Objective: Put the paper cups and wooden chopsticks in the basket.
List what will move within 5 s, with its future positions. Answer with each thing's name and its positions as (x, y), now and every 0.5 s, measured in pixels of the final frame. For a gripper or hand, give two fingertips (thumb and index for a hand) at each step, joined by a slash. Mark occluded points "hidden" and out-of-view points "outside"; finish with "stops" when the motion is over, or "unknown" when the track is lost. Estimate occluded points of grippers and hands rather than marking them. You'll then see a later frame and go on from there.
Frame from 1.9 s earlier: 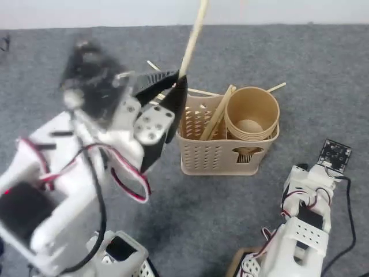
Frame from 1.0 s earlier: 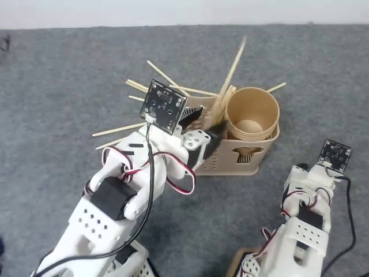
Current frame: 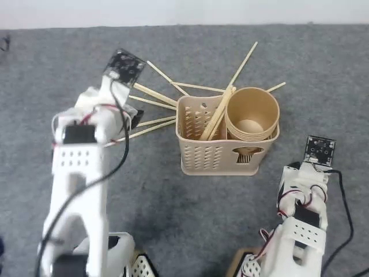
wooden chopstick: (171, 107) (171, 107) (171, 107) (171, 107) (172, 110) (173, 114) (166, 78) (198, 61) (230, 56) (226, 75) (213, 114)
left gripper: (127, 104)/(143, 111) (136, 99)/(147, 108) (145, 93)/(151, 105) (152, 98)/(152, 111) (157, 104)/(157, 115) (162, 110)/(163, 117) (153, 81)/(155, 86) (191, 65)/(195, 68) (227, 60)/(233, 62) (219, 75)/(229, 81) (187, 96)/(214, 112)

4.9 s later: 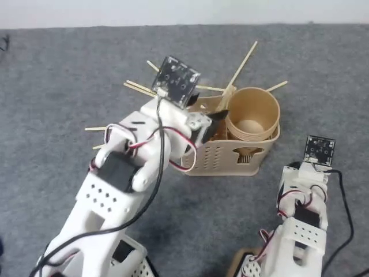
wooden chopstick: (217, 114) (197, 113) (212, 115) stops
wooden chopstick: (139, 137) (139, 137) (139, 137) (139, 137) (143, 137) (144, 118) (151, 78) (172, 54) (198, 87) (211, 114) (183, 115)
wooden chopstick: (132, 127) (132, 127) (132, 127) (132, 127) (140, 133) (143, 130) (137, 126) stops
left gripper: (199, 93)/(228, 111) (137, 109)/(157, 119) (126, 126)/(130, 141) (134, 122)/(138, 141) (141, 128)/(142, 140) (141, 119)/(143, 125) (145, 89)/(149, 93) (169, 54)/(180, 57) (192, 72)/(217, 85) (191, 92)/(222, 110) (115, 112)/(125, 123)

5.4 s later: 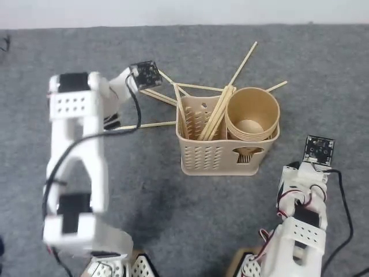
wooden chopstick: (183, 115) (183, 115) (183, 115) (183, 115) (183, 115) (183, 115) (183, 115) (183, 115) hidden (216, 117) (214, 116)
wooden chopstick: (137, 126) (137, 126) (138, 117) (141, 69) (153, 35) (171, 42) (172, 56) (189, 66) (205, 87) (201, 115) (199, 115)
left gripper: (117, 115)/(120, 125) (124, 120)/(127, 129) (132, 115)/(134, 124) (140, 75)/(144, 80) (154, 44)/(161, 46) (171, 47)/(179, 49) (170, 62)/(177, 62) (186, 74)/(193, 74) (190, 87)/(207, 92) (165, 98)/(200, 110) (163, 105)/(190, 113)

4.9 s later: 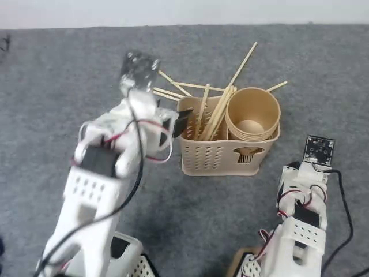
beige plastic basket: (227, 136) (221, 136) (160, 135) (128, 134) (121, 134) stops
stack of brown paper cups: (253, 115) (244, 114) (182, 119) (145, 120) (137, 119) stops
wooden chopstick: (217, 115) (210, 115) (149, 117) (118, 118) (113, 118) stops
wooden chopstick: (214, 115) (207, 115) (147, 116) (116, 117) (111, 117) stops
wooden chopstick: (216, 117) (209, 116) (149, 118) (119, 118) (115, 118) stops
wooden chopstick: (201, 115) (195, 114) (142, 116) (111, 116) (105, 116) stops
left gripper: (160, 101)/(193, 110) (172, 121)/(180, 122) (113, 117)/(121, 117) (80, 115)/(88, 115) (61, 115)/(80, 109) (45, 139)/(69, 129) (45, 177)/(61, 170) (56, 181)/(68, 175) (68, 184)/(76, 180) (72, 185)/(79, 182) (72, 185)/(79, 182)
right gripper: (293, 164)/(299, 163) (293, 164)/(299, 163) (293, 164)/(299, 163) (294, 165)/(301, 163) (286, 155)/(293, 153) (271, 125)/(281, 122) (260, 95)/(275, 90) (258, 92)/(273, 85) (256, 88)/(271, 80) (261, 100)/(270, 85) (263, 101)/(267, 85)

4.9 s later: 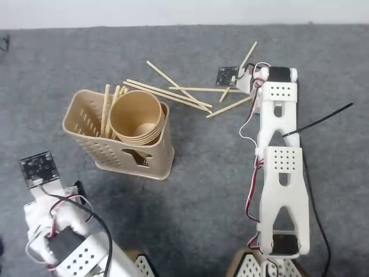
wooden chopstick: (239, 72) (239, 72) (239, 72) (236, 70) (236, 70) (236, 69) (237, 70) (241, 73) (247, 75) (257, 78) (264, 82)
wooden chopstick: (214, 90) (214, 90) (214, 90) (210, 87) (210, 87) (210, 87) (210, 90) (209, 96) stops
wooden chopstick: (246, 99) (246, 99) (246, 99) (246, 98) (242, 106) (239, 115) (236, 119) stops
right gripper: (263, 102)/(267, 85) (265, 100)/(269, 85) (270, 92)/(276, 83) (261, 93)/(266, 85) (256, 93)/(261, 83) (251, 93)/(257, 82) (248, 90)/(253, 78) (247, 83)/(253, 73) (246, 86)/(252, 77) (249, 94)/(256, 87) (265, 80)/(275, 73)
hand on the right: outside outside (306, 276)/(279, 261) (303, 276)/(281, 272) (294, 276)/(272, 273) (285, 276)/(263, 273) (281, 276)/(256, 269) (284, 276)/(254, 258) (289, 276)/(261, 263) (294, 276)/(272, 275) outside

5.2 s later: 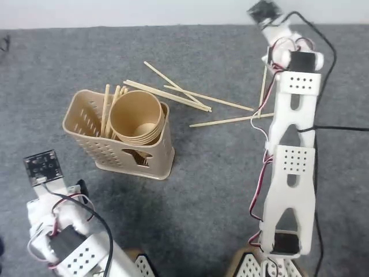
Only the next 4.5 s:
wooden chopstick: (264, 83) (264, 83) (264, 83) (266, 83) (266, 83) (265, 83) (259, 78) (247, 73) (223, 69) (200, 64)
right gripper: (269, 70)/(281, 65) (254, 72)/(269, 67) (253, 89)/(268, 84) (257, 91)/(270, 87) (260, 91)/(270, 88) (262, 90)/(269, 88) (260, 88)/(266, 87) (254, 86)/(260, 84) (240, 83)/(245, 80) (225, 80)/(230, 76)

